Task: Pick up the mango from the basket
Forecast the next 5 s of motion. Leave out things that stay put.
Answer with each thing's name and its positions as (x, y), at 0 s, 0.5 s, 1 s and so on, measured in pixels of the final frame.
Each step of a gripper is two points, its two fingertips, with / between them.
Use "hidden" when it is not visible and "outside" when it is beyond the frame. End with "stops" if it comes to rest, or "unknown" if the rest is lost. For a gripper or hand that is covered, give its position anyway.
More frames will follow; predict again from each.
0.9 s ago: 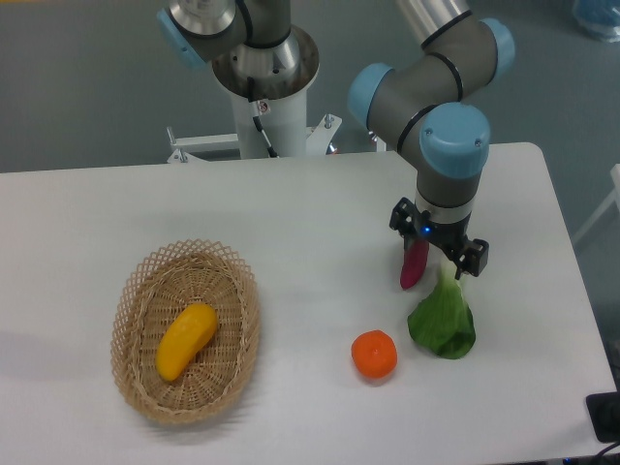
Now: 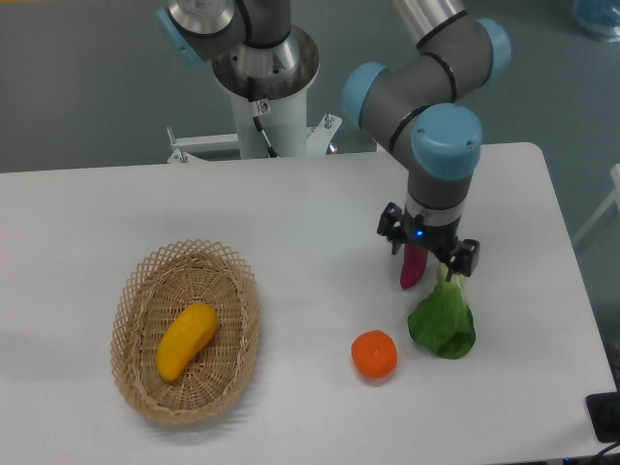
yellow mango: (186, 340) (186, 340) (186, 340) (186, 340) (186, 340) (186, 340) (178, 341) (193, 342) (283, 328) (350, 305) (389, 288)
gripper: (453, 273)/(402, 249) (388, 307)/(335, 283) (297, 326)/(247, 300) (242, 334)/(194, 308) (210, 338)/(165, 312) (205, 342)/(161, 314) (188, 335)/(170, 325) (194, 331)/(185, 326) (292, 316)/(280, 313) (372, 293)/(360, 291) (400, 277)/(386, 274)

